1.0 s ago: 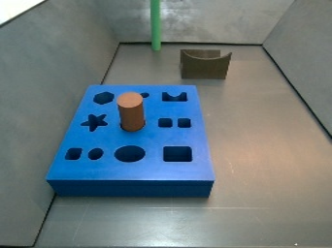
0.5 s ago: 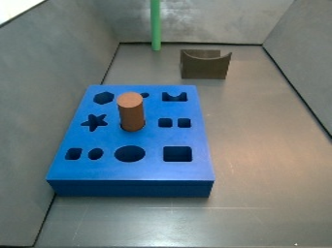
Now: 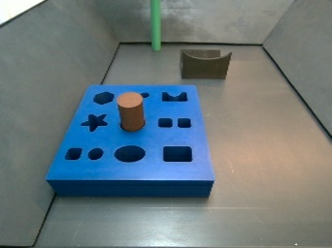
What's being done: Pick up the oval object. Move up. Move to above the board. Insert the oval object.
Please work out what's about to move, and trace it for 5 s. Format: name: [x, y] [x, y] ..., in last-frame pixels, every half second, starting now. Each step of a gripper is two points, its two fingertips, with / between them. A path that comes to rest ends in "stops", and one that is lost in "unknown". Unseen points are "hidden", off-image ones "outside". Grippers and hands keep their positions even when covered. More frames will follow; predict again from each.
green oval peg: [156, 24] [156, 24] [157, 24] [156, 23] [156, 20] [155, 11] [148, 4] hidden hidden [145, 2] [155, 7]
gripper: outside/[144, 0] [169, 8]/[144, 11] [163, 8]/[152, 9] [162, 6]/[151, 8] [163, 4]/[152, 6] outside outside outside outside outside outside

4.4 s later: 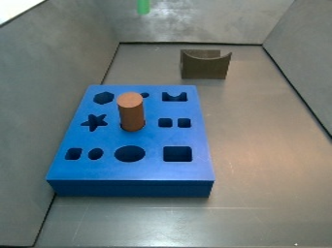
green oval peg: [143, 1] [153, 6] [163, 11] [164, 19] [159, 33] [157, 54] [157, 84] [144, 100] [134, 104] [123, 108] [119, 115]
gripper: outside outside outside outside outside [176, 18]/[149, 11] [168, 72]/[154, 59] [152, 86]/[144, 70] [132, 87]/[135, 70] [113, 95]/[120, 77] [103, 104]/[111, 85]

